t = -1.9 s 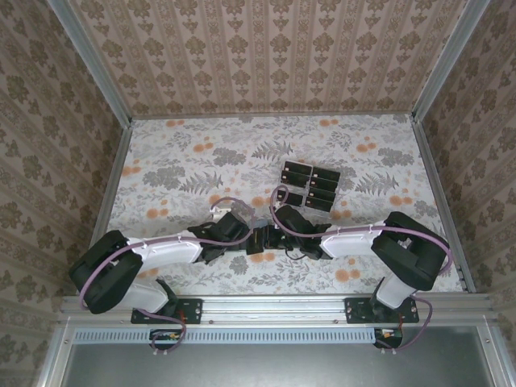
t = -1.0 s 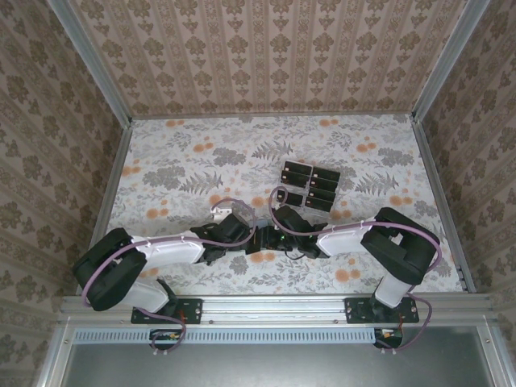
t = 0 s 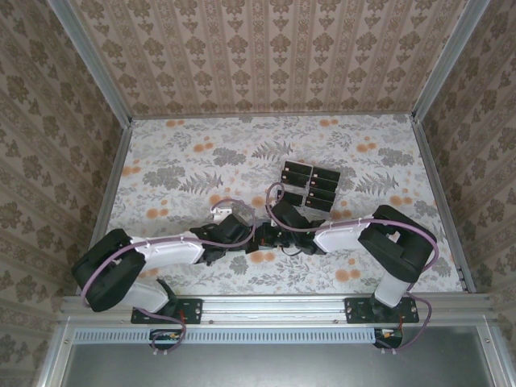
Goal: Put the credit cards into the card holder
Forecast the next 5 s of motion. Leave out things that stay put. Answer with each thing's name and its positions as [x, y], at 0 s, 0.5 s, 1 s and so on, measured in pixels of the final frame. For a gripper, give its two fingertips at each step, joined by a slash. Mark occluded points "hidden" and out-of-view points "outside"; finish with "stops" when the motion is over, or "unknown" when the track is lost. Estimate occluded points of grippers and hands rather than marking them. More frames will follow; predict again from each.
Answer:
black credit card: [252, 239] [260, 231] [263, 219] [265, 220] [268, 222] [265, 214] [263, 218] [261, 220] [259, 222] [258, 223] [260, 227]
robot's left gripper: [214, 234]/[242, 234] [212, 229]/[240, 229] [212, 223]/[239, 224] [211, 224]/[239, 225] [209, 224]/[236, 225] stops
robot's right gripper: [255, 236]/[255, 236] [263, 229]/[263, 229] [266, 216]/[266, 216] [269, 218]/[269, 218] [272, 219]/[272, 219] [270, 213]/[270, 213] [267, 216]/[267, 216] [265, 219]/[265, 219] [263, 222]/[263, 222] [262, 221]/[262, 221] [264, 225]/[264, 225]

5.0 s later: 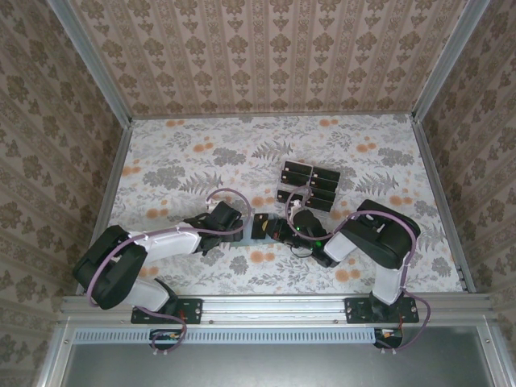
black credit card: [260, 227] [259, 229] [257, 231] [255, 231] [253, 231] [251, 231] [253, 232] [252, 232] stops
robot's left gripper: [207, 227]/[234, 227] [207, 227]/[234, 227] [207, 227]/[234, 227] [206, 227]/[234, 227] [207, 227]/[234, 227] [204, 229]/[232, 228] [197, 229]/[225, 227] [197, 236]/[224, 234] stops
robot's right gripper: [264, 225]/[264, 225] [263, 228]/[263, 228] [262, 231]/[262, 231] [259, 231]/[259, 231] [256, 230]/[256, 230] [252, 227]/[257, 230] [253, 230]/[261, 232] [254, 231]/[262, 232] [248, 233]/[257, 234] [244, 234]/[256, 235] [254, 233]/[265, 234]

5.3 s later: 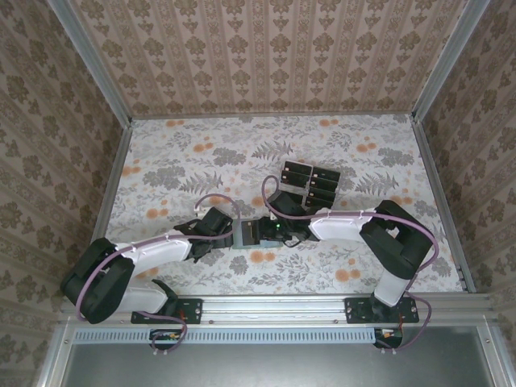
black credit card: [251, 233] [250, 233] [248, 233] [243, 233] stops
robot's right gripper: [255, 233]/[265, 233] [251, 230]/[261, 230] [248, 231]/[258, 231] [242, 232]/[252, 232] [240, 232]/[251, 232] [241, 229]/[251, 229] [241, 231]/[251, 231] [240, 232]/[249, 232] stops

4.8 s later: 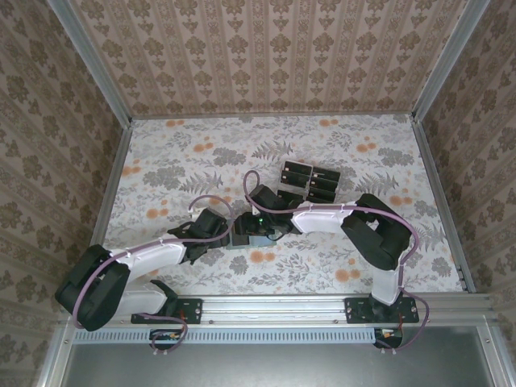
robot's left gripper: [195, 236]/[221, 232] [195, 236]/[221, 232] [195, 235]/[221, 232] [195, 235]/[221, 232] [195, 236]/[222, 232] [194, 232]/[222, 228] [197, 233]/[225, 229] [197, 234]/[225, 230] [201, 234]/[229, 230] [211, 235]/[239, 233] [220, 234]/[248, 234]
robot's right gripper: [237, 229]/[247, 229] [238, 229]/[248, 229] [239, 230]/[249, 230] [238, 231]/[249, 231] [238, 227]/[249, 227] [257, 215]/[270, 212] [253, 220]/[265, 217] [256, 223]/[267, 220] [255, 224]/[266, 222] [250, 221]/[261, 222] [249, 220]/[260, 222]

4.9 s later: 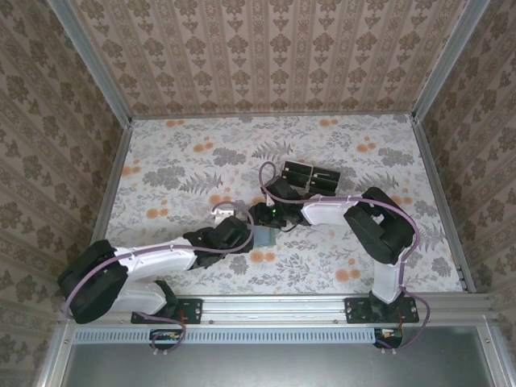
robot's left gripper: [219, 235]/[246, 235] [220, 233]/[248, 234] [217, 233]/[245, 234] [217, 234]/[245, 234] [217, 234]/[245, 234] [217, 234]/[245, 234] [217, 234]/[245, 234] [213, 230]/[241, 229] [195, 232]/[224, 228] [190, 233]/[219, 228] [192, 228]/[221, 224]
robot's right gripper: [249, 220]/[260, 222] [249, 220]/[260, 222] [255, 221]/[266, 223] [257, 223]/[268, 226] [255, 225]/[267, 227] [253, 225]/[264, 227] [251, 224]/[262, 227] [246, 222]/[256, 225] [225, 218]/[236, 221] [223, 214]/[234, 215] [275, 186]/[288, 182]

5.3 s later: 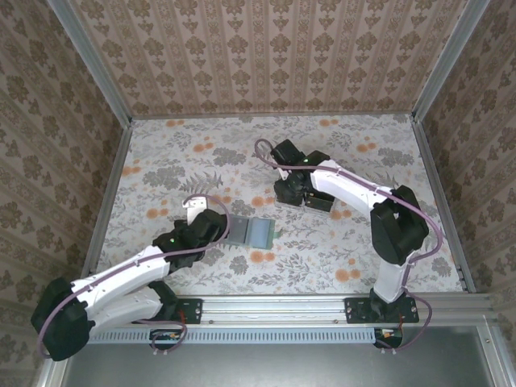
black credit card: [289, 198] [289, 198] [289, 198] [289, 198] [287, 197] [286, 197] [285, 197] [283, 196] [280, 193] [272, 207] [264, 222]
robot's right gripper: [284, 193]/[296, 187] [286, 195]/[297, 188] [285, 197]/[294, 190] [286, 198]/[293, 192] [291, 198]/[295, 194] [290, 197]/[295, 193] [292, 197]/[294, 194] [291, 193]/[292, 193] [281, 185]/[281, 185] [257, 216]/[257, 216] [254, 229]/[254, 229]

